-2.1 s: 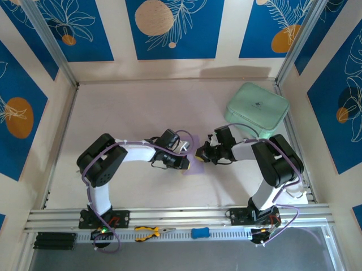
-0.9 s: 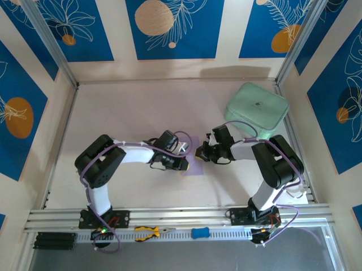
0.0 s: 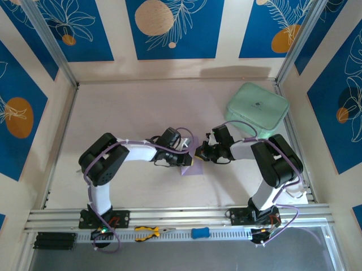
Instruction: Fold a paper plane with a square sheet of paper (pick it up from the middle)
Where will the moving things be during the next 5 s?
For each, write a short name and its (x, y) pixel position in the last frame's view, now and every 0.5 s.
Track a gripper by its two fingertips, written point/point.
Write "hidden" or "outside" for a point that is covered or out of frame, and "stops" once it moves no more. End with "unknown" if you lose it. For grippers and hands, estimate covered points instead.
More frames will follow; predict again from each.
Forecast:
robot's left gripper: (192, 165)/(192, 165) (190, 166)/(191, 166) (190, 166)/(191, 166) (187, 169)/(188, 169) (182, 173)/(183, 173) (179, 172)/(179, 172) (188, 168)/(188, 168) (182, 175)/(183, 175) (186, 167)/(186, 167) (185, 172)/(185, 172) (179, 175)/(180, 175)

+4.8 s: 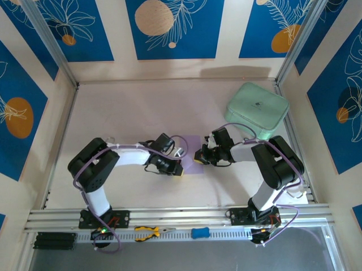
robot's left gripper: (181, 175)/(182, 175) (187, 163)/(187, 163) (189, 165)/(189, 165) (188, 165)/(189, 166) (185, 167)/(185, 167) (185, 161)/(185, 161) (182, 164)/(182, 164) stops
robot's right gripper: (195, 159)/(195, 159) (194, 159)/(195, 159) (195, 158)/(195, 159) (193, 159)/(194, 159) (201, 147)/(203, 148) (201, 166)/(205, 169) (195, 170)/(200, 173) (195, 171)/(201, 174) (191, 163)/(197, 167) (192, 157)/(197, 161) (194, 156)/(196, 158)

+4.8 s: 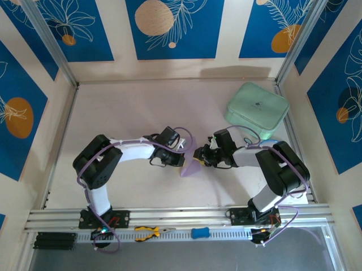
folded purple paper: (188, 156) (188, 156) (196, 150) (205, 147) (205, 152) (194, 158) (190, 159) stops
robot's left gripper: (183, 164)/(183, 165) (182, 165)/(183, 165) (180, 157)/(183, 157) (168, 148)/(173, 149) (144, 143)/(151, 143) (124, 147)/(135, 146) (152, 155)/(161, 155) (168, 156)/(176, 155) (172, 160)/(179, 158) (175, 162)/(180, 161) (179, 162)/(182, 161)
robot's right gripper: (194, 156)/(197, 159) (194, 155)/(196, 156) (199, 152)/(200, 152) (217, 146)/(217, 146) (211, 149)/(212, 149) (181, 158)/(186, 156) (191, 150)/(194, 151) (195, 155)/(196, 155) (196, 160)/(197, 161) stops

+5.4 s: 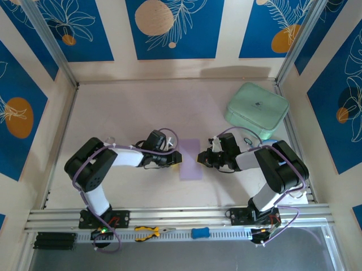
folded purple paper: (190, 160) (190, 159) (187, 161) (186, 159) (185, 159) (184, 160) (184, 160) (183, 160) (182, 160) (179, 164) (178, 166)
robot's left gripper: (180, 163)/(183, 161) (181, 162)/(182, 162) (177, 163)/(178, 163) (176, 162)/(176, 162) (176, 161)/(176, 161) (175, 161)/(176, 160) (175, 162)/(175, 161) (175, 162)/(175, 162) (165, 157)/(171, 155) (174, 143)/(177, 142) (179, 150)/(180, 150)
robot's right gripper: (196, 160)/(197, 161) (195, 160)/(197, 160) (188, 165)/(194, 163) (181, 183)/(185, 173) (177, 180)/(181, 171) (178, 177)/(180, 171) (179, 175)/(181, 172) (181, 173)/(181, 172) (183, 171)/(183, 171) (178, 177)/(178, 177) (176, 178)/(176, 178)

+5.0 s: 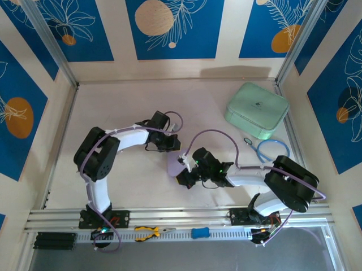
robot's right gripper: (176, 178)/(176, 178) (178, 175)/(179, 175) (182, 172)/(182, 172) (184, 171)/(184, 171) stops

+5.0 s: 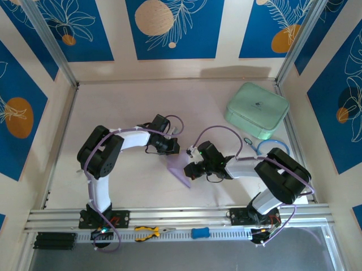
robot's left gripper: (178, 153)/(179, 153) (178, 153)/(179, 153) (178, 153)/(179, 153) (176, 152)/(179, 152) (172, 151)/(172, 151) (175, 168)/(175, 167) (178, 168)/(178, 168) (177, 170)/(177, 169) (177, 170)/(178, 169) (177, 170)/(177, 169) (176, 172)/(176, 172)

